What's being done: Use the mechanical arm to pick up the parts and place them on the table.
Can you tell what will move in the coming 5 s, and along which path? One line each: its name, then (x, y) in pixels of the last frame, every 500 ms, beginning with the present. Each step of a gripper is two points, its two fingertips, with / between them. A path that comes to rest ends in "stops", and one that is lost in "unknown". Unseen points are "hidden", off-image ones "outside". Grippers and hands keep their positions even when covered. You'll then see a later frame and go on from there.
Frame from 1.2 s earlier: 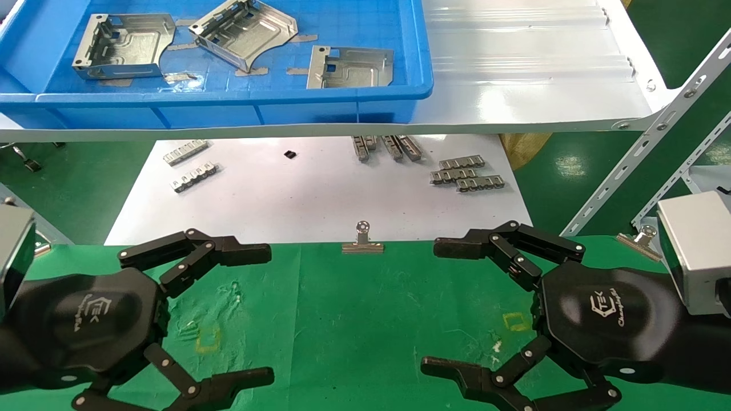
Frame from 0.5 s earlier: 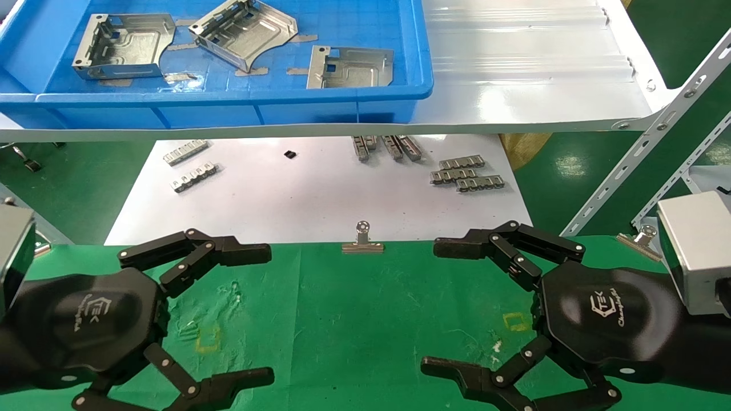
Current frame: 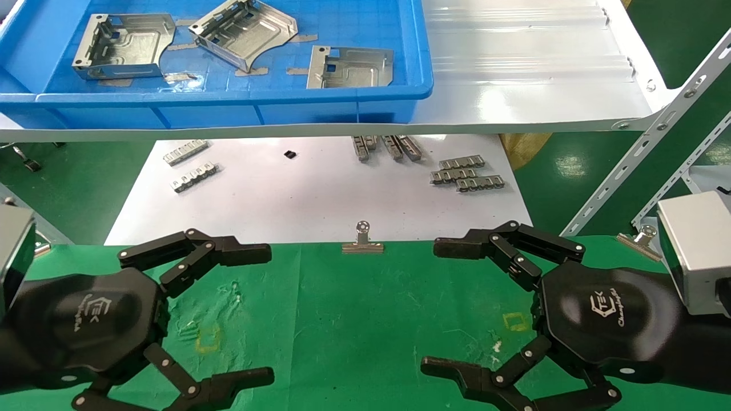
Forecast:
silver metal bracket: (243, 31) (243, 31) (243, 31) (243, 31) (243, 31) (243, 31) (243, 31) (243, 31) (243, 31) (244, 31) (267, 37)
robot's left gripper: (258, 371)/(257, 269) (258, 371)/(257, 269) (258, 371)/(257, 269) (258, 371)/(257, 269) (258, 370)/(257, 268) (262, 222)/(247, 145) (262, 32)/outside (250, 27)/outside (244, 29)/(210, 3) (232, 18)/(214, 5) outside
robot's right gripper: (427, 368)/(433, 249) (427, 368)/(433, 249) (427, 368)/(433, 249) (426, 366)/(432, 250) (418, 352)/(425, 259) (409, 323)/(413, 279) (408, 306)/(409, 295) (408, 303)/(408, 297) (408, 308)/(409, 293) (410, 330)/(415, 274) (420, 356)/(427, 256)

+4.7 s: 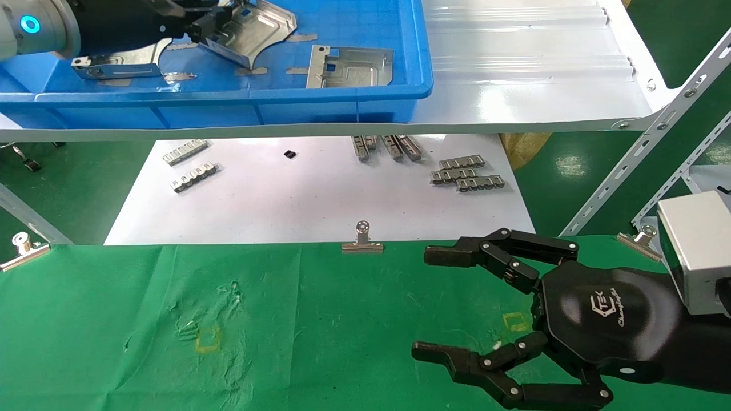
silver metal bracket: (244, 29) (282, 43) (289, 128) (251, 291) (218, 342) (204, 345) stops
robot's left gripper: (232, 5)/outside outside (285, 78)/(283, 68) (251, 266)/(252, 257) (219, 314)/(221, 306) (209, 316)/(211, 307) (220, 308)/(221, 288) (222, 319)/(221, 277) (239, 319)/(235, 261) (253, 318)/(246, 251) (259, 330)/(253, 252)
robot's right gripper: (414, 341)/(420, 266) (424, 363)/(430, 252) (427, 368)/(433, 249) stops

